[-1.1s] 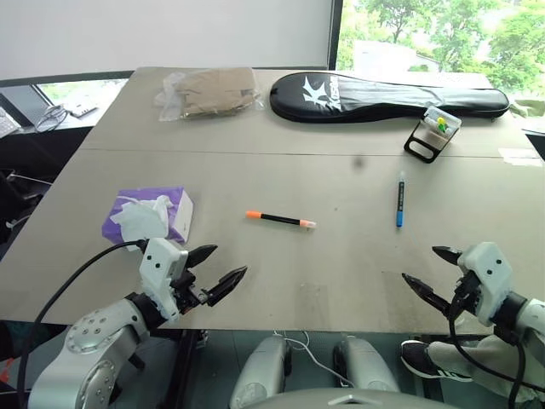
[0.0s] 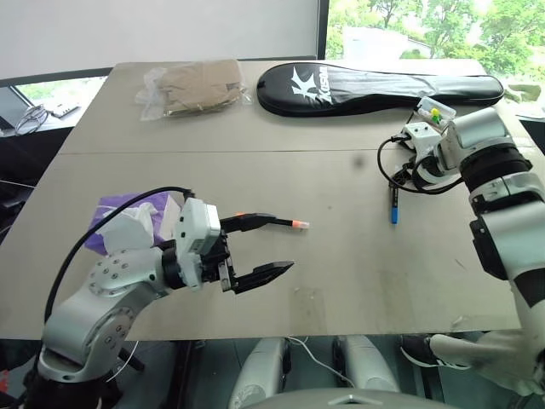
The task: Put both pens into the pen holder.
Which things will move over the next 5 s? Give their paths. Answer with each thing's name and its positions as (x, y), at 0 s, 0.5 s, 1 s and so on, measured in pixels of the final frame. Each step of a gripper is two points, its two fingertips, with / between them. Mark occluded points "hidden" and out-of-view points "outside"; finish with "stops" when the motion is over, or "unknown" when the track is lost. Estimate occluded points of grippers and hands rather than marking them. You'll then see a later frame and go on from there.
black pen with blue ends: (395, 195) (390, 149) (430, 39) (427, 52) (433, 72) (440, 80) hidden (438, 124) stops
black pen with orange ends: (273, 220) (273, 220) (271, 220) (271, 220) (271, 220) (271, 220) (272, 220) (275, 219) (284, 215) (303, 209) (317, 204)
left gripper: (276, 217)/(294, 262) (272, 207)/(295, 247) (276, 182)/(301, 220) (284, 176)/(314, 213) (279, 172)/(311, 208) (274, 177)/(306, 213) (267, 183)/(298, 216) (258, 189)/(278, 219) (274, 199)/(284, 225) (292, 201)/(298, 217) (307, 204)/(309, 211)
right gripper: (403, 175)/(390, 184) (387, 134)/(383, 138) (432, 21)/(427, 24) (428, 37)/(423, 40) (433, 55)/(428, 57) (445, 64)/(433, 66) (457, 85)/(422, 91) (429, 153)/(400, 178) (400, 178)/(376, 203) (365, 184)/(345, 200) (335, 190)/(320, 198)

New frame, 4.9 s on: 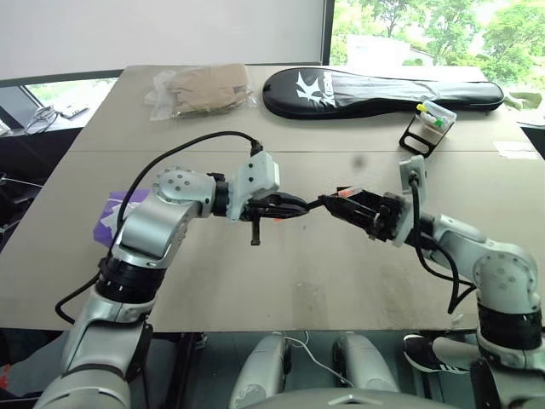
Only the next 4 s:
black pen with orange ends: (318, 204) (316, 203) (315, 203) (333, 191) (376, 150) (416, 119) (432, 122) (428, 125) (427, 129)
left gripper: (307, 204)/(309, 210) (307, 203)/(309, 211) (306, 204)/(308, 212) (302, 192)/(309, 204) (293, 151)/(309, 176) (298, 141)/(320, 164) (307, 140)/(331, 164) (307, 139)/(331, 163) (304, 135)/(336, 167)
right gripper: (337, 188)/(319, 198) (331, 194)/(321, 199) (331, 193)/(323, 198) (348, 178)/(341, 182) (387, 142)/(382, 147) (426, 110)/(421, 114) (439, 109)/(434, 113) (431, 107)/(426, 112) (443, 115)/(416, 124)

